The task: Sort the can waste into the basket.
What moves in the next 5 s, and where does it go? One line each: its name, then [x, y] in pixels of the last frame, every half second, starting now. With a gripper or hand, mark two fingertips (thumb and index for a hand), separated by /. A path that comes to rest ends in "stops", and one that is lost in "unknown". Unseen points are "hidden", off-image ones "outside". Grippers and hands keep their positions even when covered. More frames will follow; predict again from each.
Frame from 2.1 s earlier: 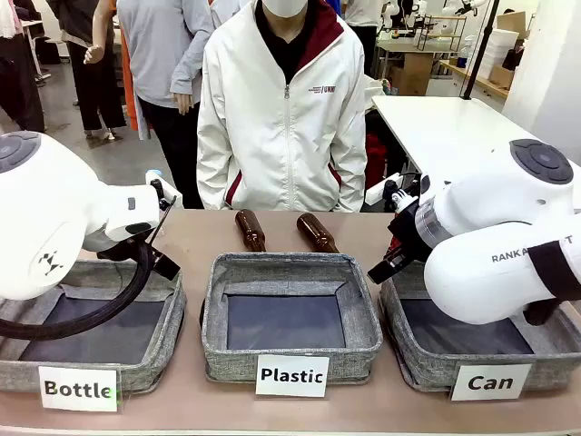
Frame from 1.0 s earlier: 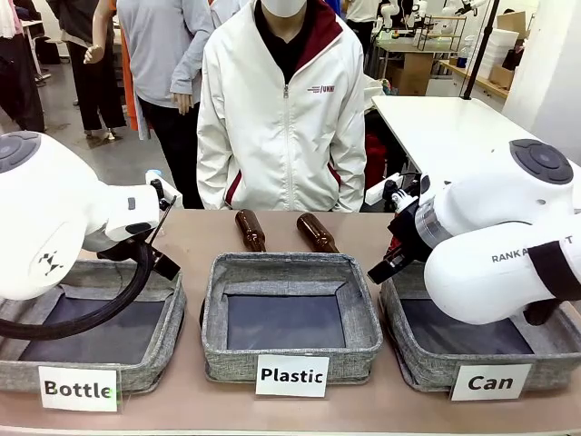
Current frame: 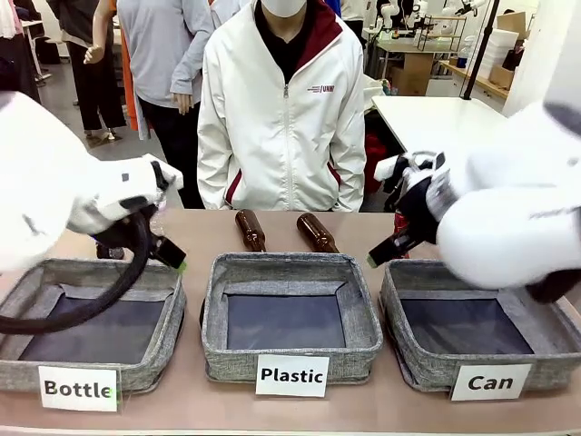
small plastic bottle with blue cap: [154, 204] [154, 204] [154, 204] [154, 204] [154, 204] [154, 204] [154, 204] [154, 204] [162, 199] [213, 212] [249, 246]
right gripper: [369, 262]/[381, 264] outside outside outside outside [529, 202]/[553, 224] [477, 217]/[502, 229] [443, 226]/[470, 229] [429, 229]/[448, 222] [414, 238]/[427, 225] [406, 240]/[418, 227]
hand on the left: outside outside outside outside outside [199, 180]/[191, 188] [180, 179]/[161, 183] [167, 190]/[141, 194] [176, 193]/[148, 200] [228, 202]/[212, 219] [255, 196]/[248, 215]

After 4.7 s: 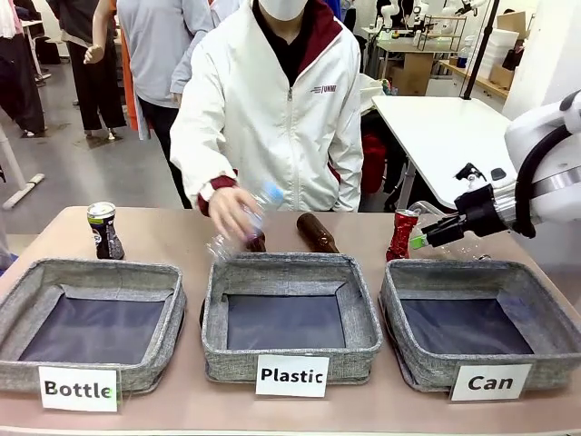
crushed red can: [400, 237] [400, 237] [400, 237] [400, 233] [400, 227] [400, 221] [424, 221] [443, 225] [448, 230] [453, 235] [485, 251]
small plastic bottle with blue cap: [244, 223] [251, 262] [259, 301] [261, 321] [260, 328] [259, 335] stops
brown glass bottle: [319, 235] [319, 235] [319, 235] [319, 235] [319, 235] [319, 235] [319, 235] [319, 234] [319, 232] [319, 230] [255, 217]
right gripper: [410, 243]/[422, 230] [403, 238]/[415, 226] [395, 233]/[408, 221] [392, 228]/[404, 217] [392, 222]/[403, 212] [392, 217]/[403, 207] [415, 219]/[423, 207] [432, 224]/[440, 212] [437, 229]/[444, 217] [441, 235]/[449, 222] [471, 253]/[481, 240]
hand on the left: [259, 211]/[251, 233] [253, 187]/[246, 204] [247, 163]/[240, 174] outside outside outside [241, 205]/[231, 211] [259, 210]/[247, 216] [288, 217]/[276, 225] [317, 224]/[304, 234] [269, 213]/[254, 225]

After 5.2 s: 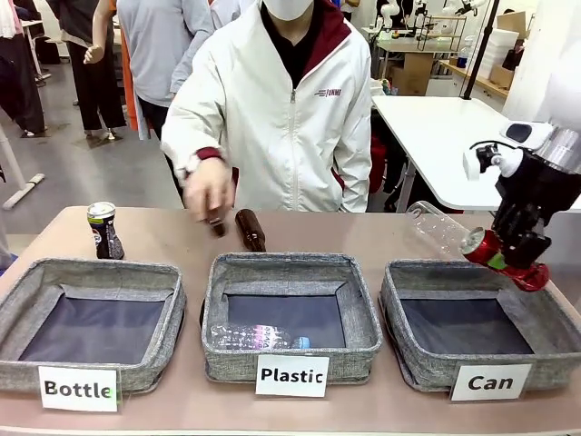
crushed red can: [505, 260] [509, 263] [487, 292] [472, 312] [469, 318] [465, 324] stops
brown glass bottle: [212, 209] [126, 291] [138, 308] [145, 318] stops
brown glass bottle: [251, 233] [251, 233] [251, 233] [251, 233] [251, 233] [251, 233] [251, 233] [251, 233] [251, 233] [251, 233] [191, 217]
left gripper: outside outside outside outside outside outside [28, 173]/[38, 213] [30, 173]/[40, 213] [33, 170]/[38, 206] [48, 159]/[31, 173] [65, 202]/[43, 199]
right gripper: [490, 264]/[500, 252] [496, 270]/[506, 255] [495, 276]/[493, 259] [492, 269]/[482, 256] [485, 241]/[475, 245] [478, 213]/[468, 233] [499, 197]/[486, 239] stops
hand on the left: [229, 203]/[213, 216] [150, 279]/[115, 292] [158, 284]/[126, 302] [175, 268]/[149, 286] [206, 220]/[191, 232] [237, 172]/[232, 179] [242, 170]/[238, 178] [258, 175]/[253, 183] [267, 205]/[256, 215] [265, 236]/[250, 249] [208, 221]/[178, 225]

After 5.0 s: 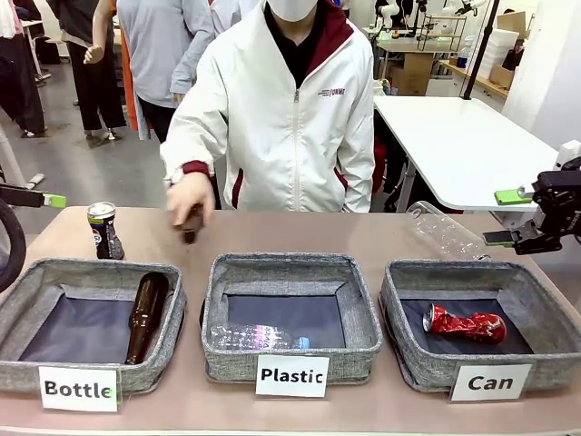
brown glass bottle: [191, 217] [107, 292] [107, 314] [113, 316] stops
large clear plastic bottle: [447, 234] [447, 234] [447, 234] [447, 234] [447, 234] [447, 234] [447, 234] [447, 234] [447, 234] [447, 234] [426, 225]
left gripper: [65, 202]/[43, 199] [54, 213]/[54, 205] outside outside [15, 233]/[30, 219] [59, 252]/[70, 233] [74, 242]/[76, 223] [90, 233]/[89, 216] [100, 236]/[98, 219] [108, 239]/[105, 222] [114, 237]/[109, 224]
hand on the left: [208, 221]/[178, 225] [133, 290]/[85, 297] [124, 306]/[83, 323] [212, 174]/[203, 184] outside outside outside outside outside outside outside
hand on the right: outside outside outside outside outside outside outside outside outside [430, 214]/[455, 212] [407, 221]/[445, 223]

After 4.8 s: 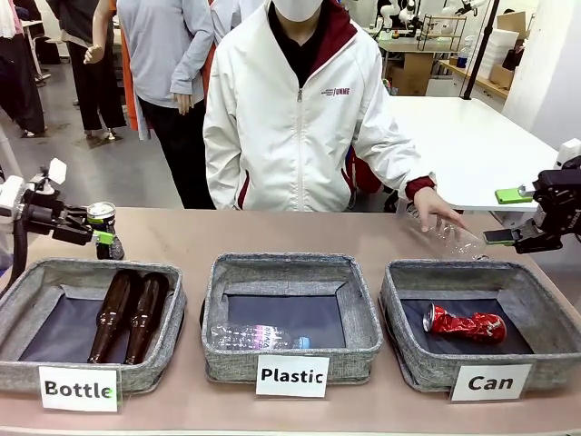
crushed black and green can: [105, 233] [103, 231] [99, 228] [68, 187] [39, 190] [28, 207] [117, 183] [314, 167] [445, 201] [468, 223] [471, 225]
large clear plastic bottle: [447, 234] [395, 212] [335, 204] [295, 265] [286, 292] stops
left gripper: [113, 239]/[108, 224] [117, 235]/[112, 222] [120, 230]/[113, 219] [92, 189]/[85, 180] [66, 194]/[67, 180] [57, 212]/[64, 194] [146, 186]/[145, 170] [341, 172]/[334, 163] [470, 209]/[460, 199] [492, 235]/[483, 220] [496, 241]/[482, 221]
right gripper: [497, 196]/[484, 237] [497, 196]/[484, 237] [497, 196]/[484, 237] [497, 196]/[484, 237] [497, 196]/[484, 237] [497, 196]/[484, 237] [515, 190]/[507, 231] outside outside outside outside
hand on the right: [425, 230]/[466, 228] [380, 208]/[413, 214] [328, 203]/[349, 213] [291, 268]/[305, 279] [301, 233]/[307, 245] outside outside outside outside outside outside

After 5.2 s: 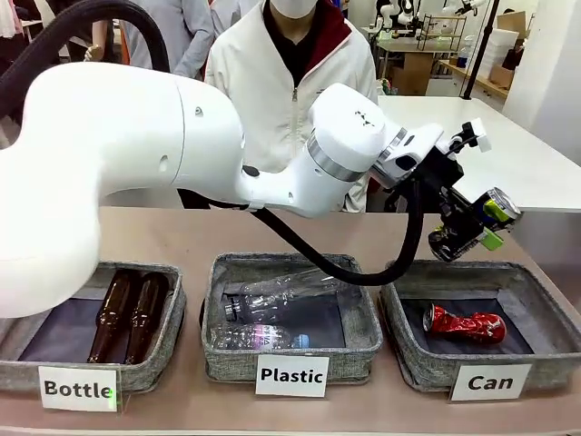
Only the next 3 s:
crushed red can: [465, 324] [480, 350] [467, 335] [469, 340] [472, 345] stops
crushed black and green can: [474, 225] [438, 297] [439, 302] stops
left gripper: [499, 244]/[483, 221] [498, 245]/[488, 222] [471, 198]/[445, 172] [300, 183]/[297, 185] [115, 193]/[139, 216] stops
right gripper: outside outside outside [466, 185]/[461, 225] [427, 173]/[418, 213] stops

